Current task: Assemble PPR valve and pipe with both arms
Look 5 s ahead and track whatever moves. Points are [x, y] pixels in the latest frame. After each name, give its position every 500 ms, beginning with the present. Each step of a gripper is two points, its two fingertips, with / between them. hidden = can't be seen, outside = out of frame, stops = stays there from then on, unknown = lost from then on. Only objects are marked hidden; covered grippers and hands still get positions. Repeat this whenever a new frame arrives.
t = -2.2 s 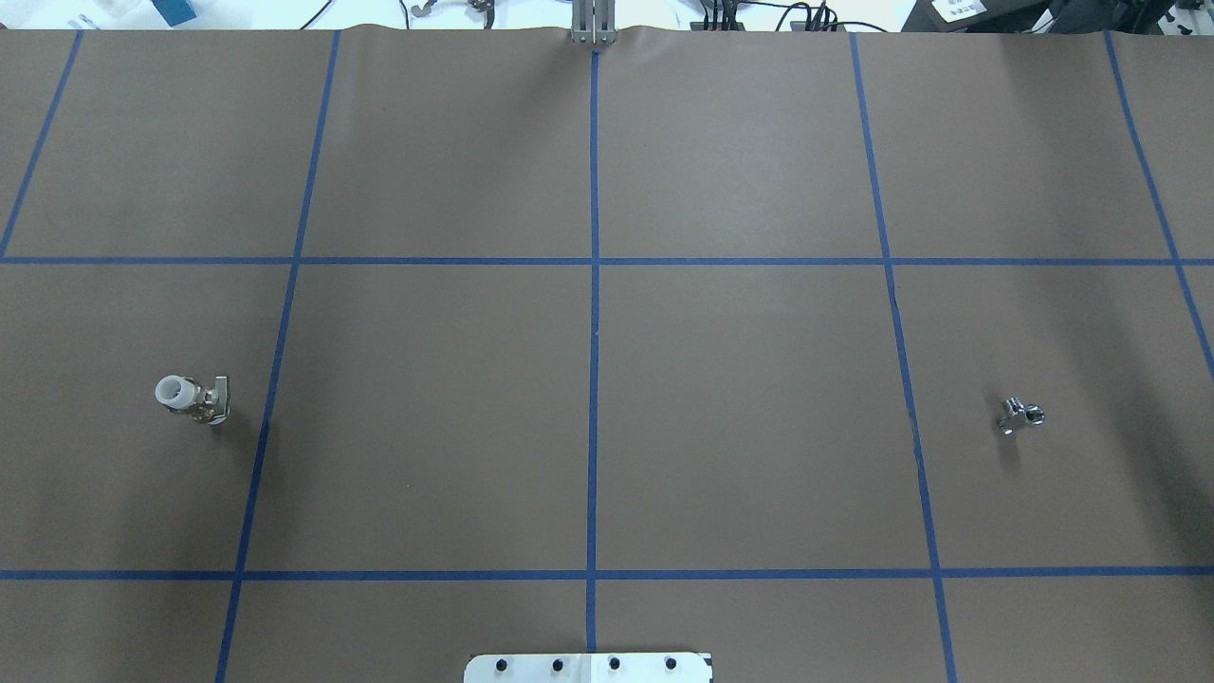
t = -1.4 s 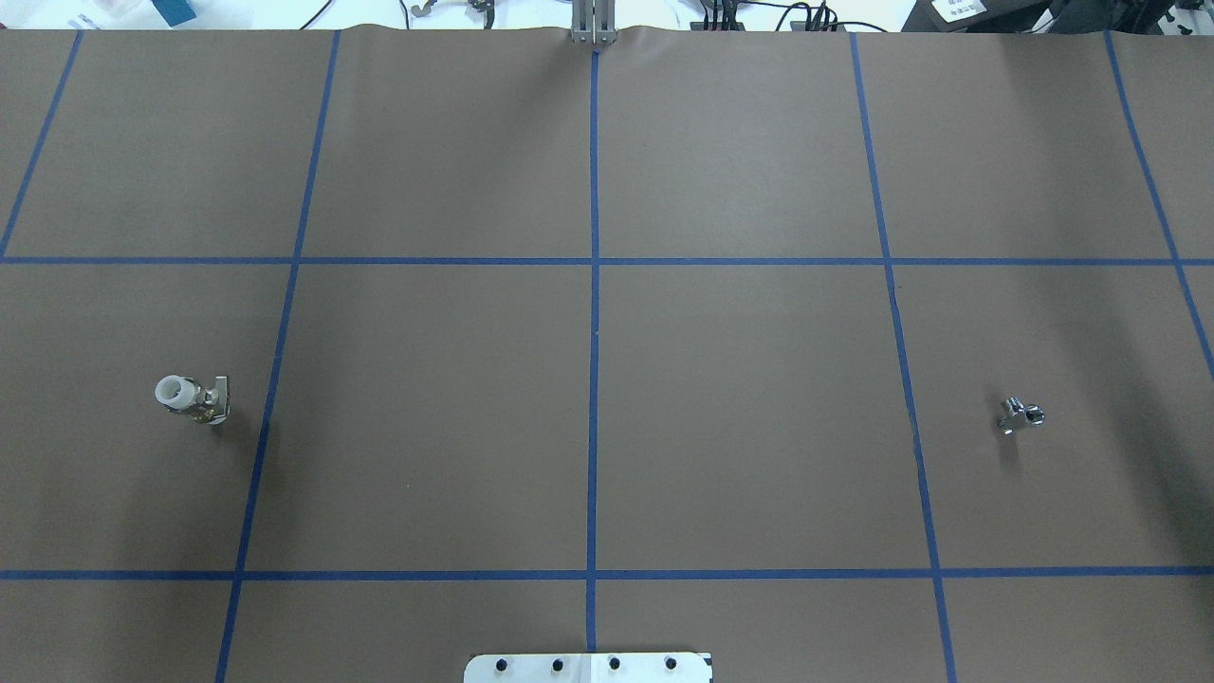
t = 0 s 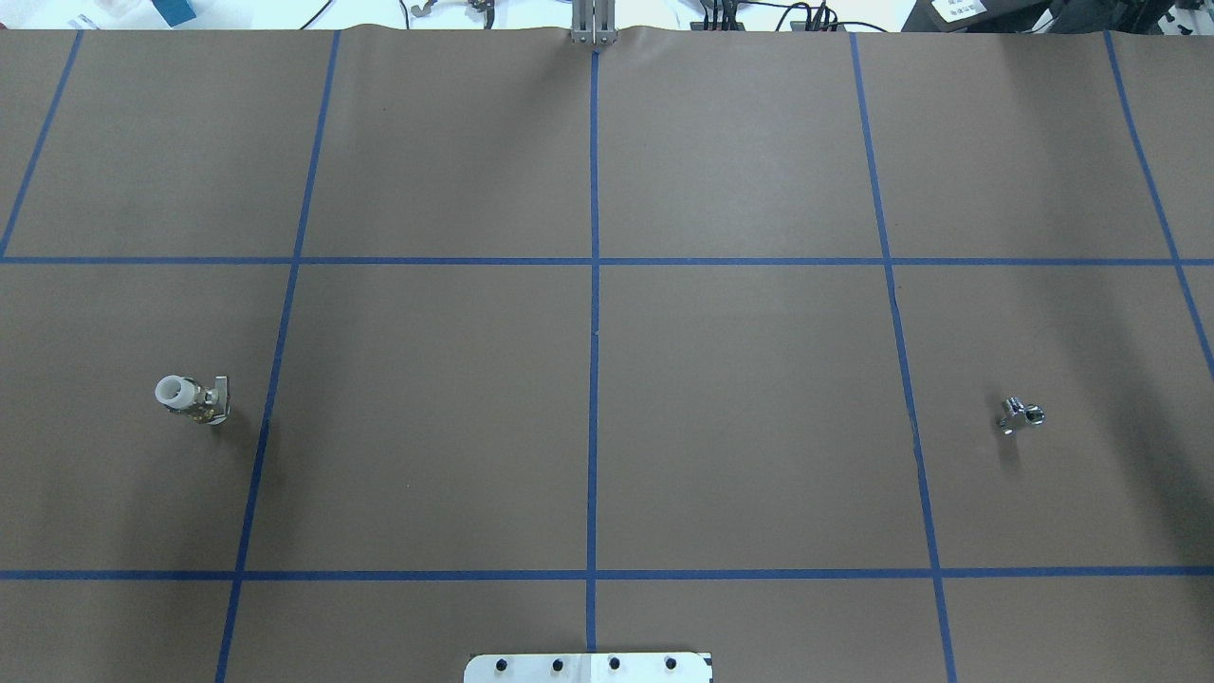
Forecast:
robot's left gripper: outside outside outside outside outside [57, 308]/[139, 306] [137, 357]/[216, 360] [137, 374]/[215, 378] [136, 380]/[213, 383] [149, 392]/[217, 394] [148, 396]/[214, 398]
robot's right gripper: outside outside outside outside outside outside [1209, 245]/outside stops

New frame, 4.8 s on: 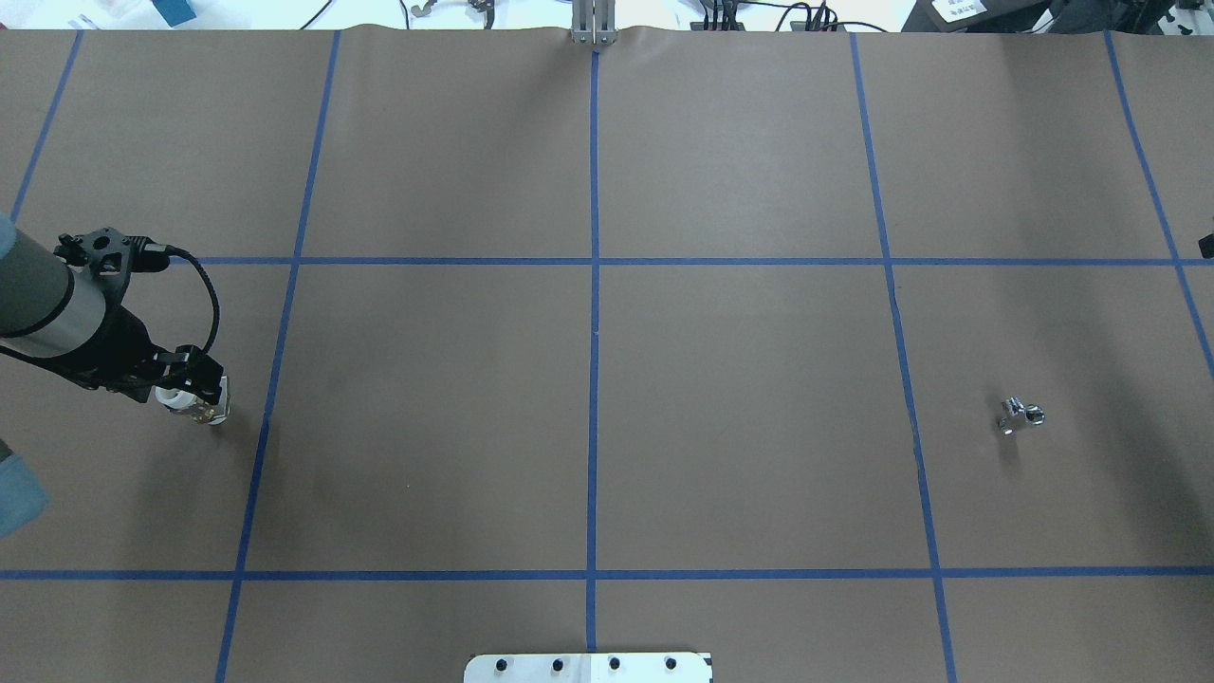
white and brass PPR valve: [194, 398] [194, 398] [195, 398] [198, 398] [200, 394] [255, 362] [409, 324] [535, 280] [594, 259] stops
robot's left gripper: [150, 395]/[216, 397] [148, 396]/[214, 398] [146, 396]/[211, 398] [159, 398]/[204, 399] [165, 397]/[195, 398] [216, 367]/[246, 365] [381, 321]/[412, 316] [524, 276]/[554, 271] [579, 255]/[608, 250] [585, 260]/[613, 255] [584, 263]/[612, 258]

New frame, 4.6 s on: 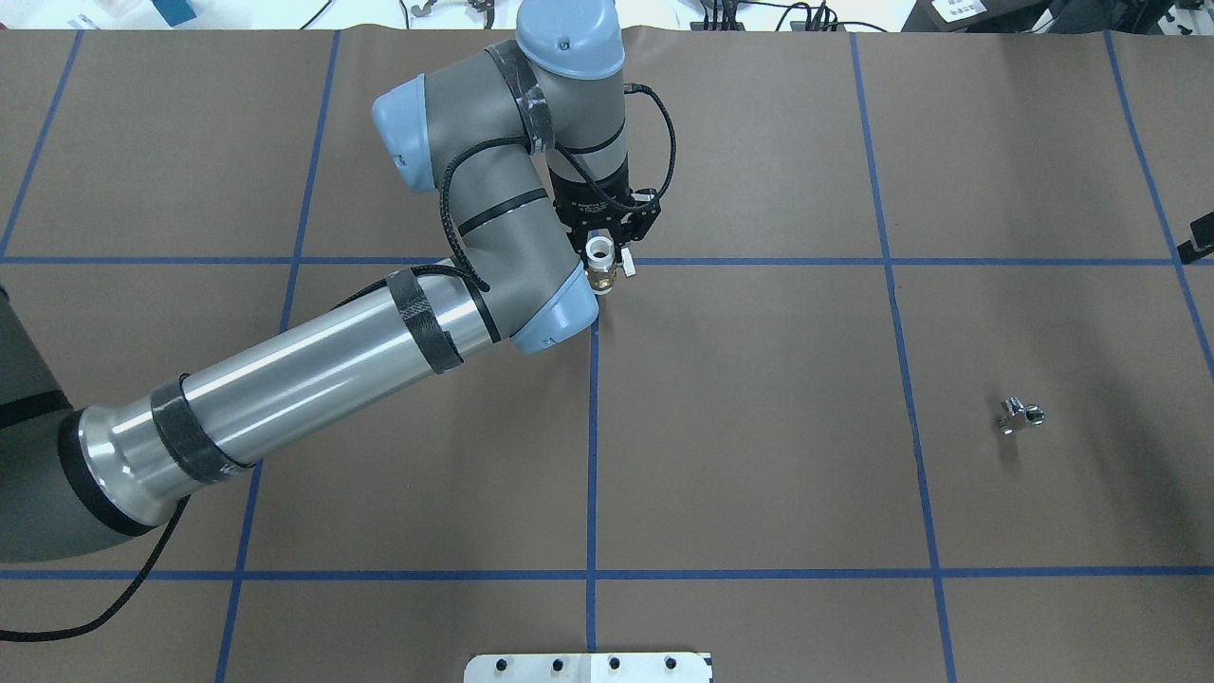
robot's left gripper: [586, 261]/[613, 256] [584, 264]/[611, 259] [581, 267]/[608, 263] [581, 271]/[608, 267] [578, 273]/[612, 268] [570, 273]/[618, 265] [528, 263]/[583, 253] [385, 266]/[443, 259] [289, 277]/[347, 274] [280, 279]/[338, 275] [279, 279]/[337, 275]
robot's right gripper: [1182, 254]/outside [1181, 253]/outside [1181, 252]/outside [1179, 249]/outside [1179, 250]/outside [1179, 250]/outside [1162, 264]/outside [1066, 304]/[1137, 302] [1021, 364]/[1093, 362] [1003, 400]/[1073, 396] [997, 407]/[1057, 403]

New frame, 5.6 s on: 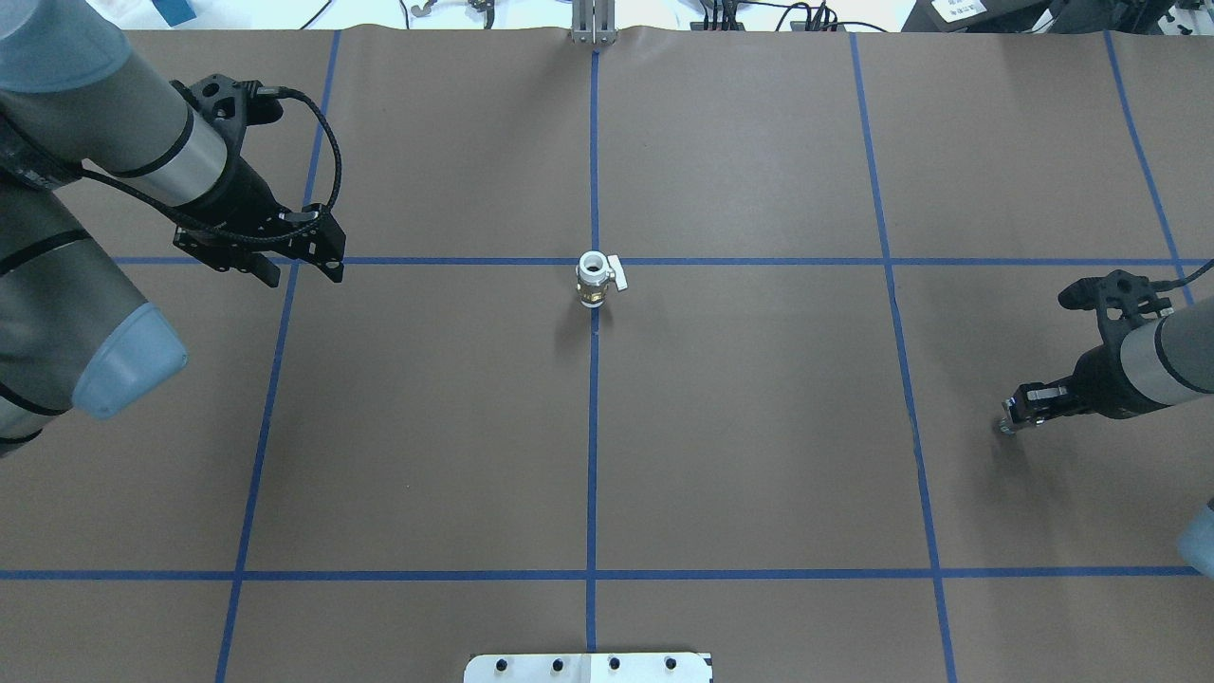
small chrome pipe fitting: [1019, 414] [984, 371] [939, 328] [806, 284] [673, 240] [590, 214] [590, 218] [590, 222] [590, 226] stops
robot's left gripper: [279, 279]/[338, 275] [281, 279]/[340, 274] [269, 279]/[327, 275] [214, 276]/[271, 278] [203, 276]/[261, 278] stops
robot's right gripper: [1006, 412]/[1041, 409] [1010, 412]/[1029, 411] [928, 316]/[949, 318] [740, 216]/[762, 222] [613, 201]/[634, 207] [575, 228]/[597, 234] [578, 231]/[599, 237] [582, 232]/[603, 238] stops

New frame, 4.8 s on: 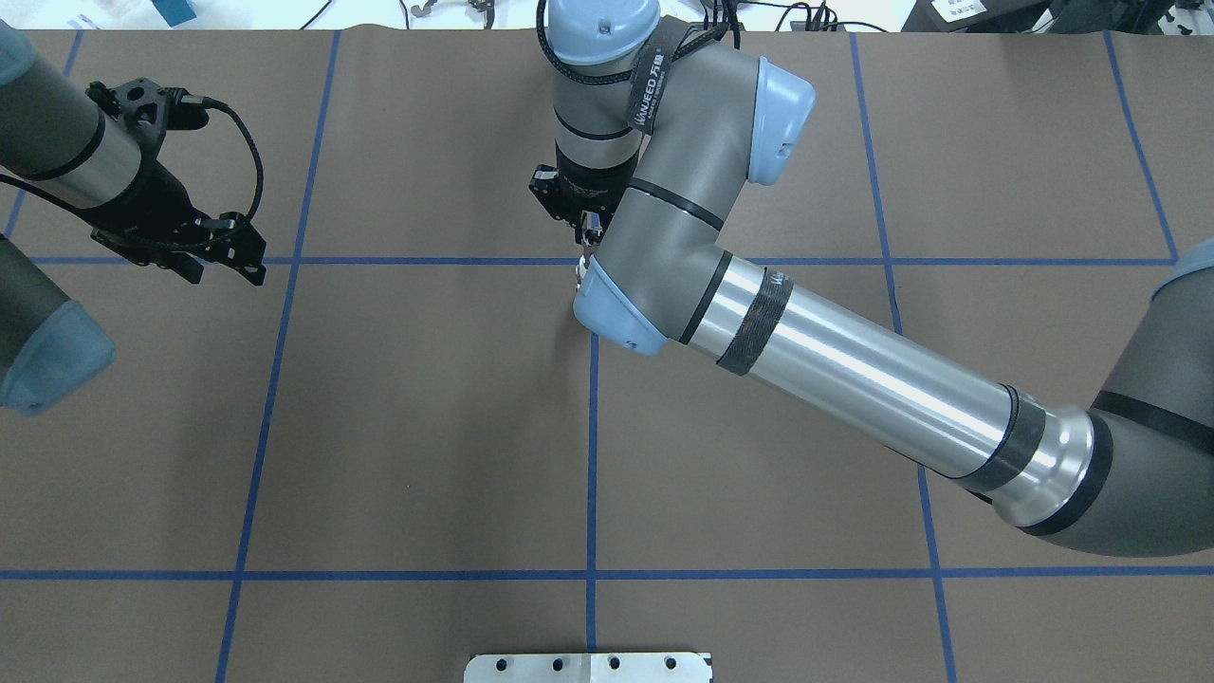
robot's left gripper: [202, 276]/[260, 278] [202, 276]/[260, 278] [203, 276]/[261, 278] [203, 277]/[261, 278] [204, 276]/[262, 278] [204, 275]/[262, 277] [204, 274]/[263, 276] [185, 267]/[244, 268] [42, 243]/[104, 254] outside outside
robot's right gripper: [584, 238]/[604, 244] [585, 240]/[606, 246] [586, 243]/[606, 249] [585, 245]/[606, 251] [583, 246]/[608, 253] [576, 243]/[608, 253] [566, 233]/[612, 247] [678, 218]/[755, 239] [904, 202]/[981, 206] [1147, 218]/outside outside

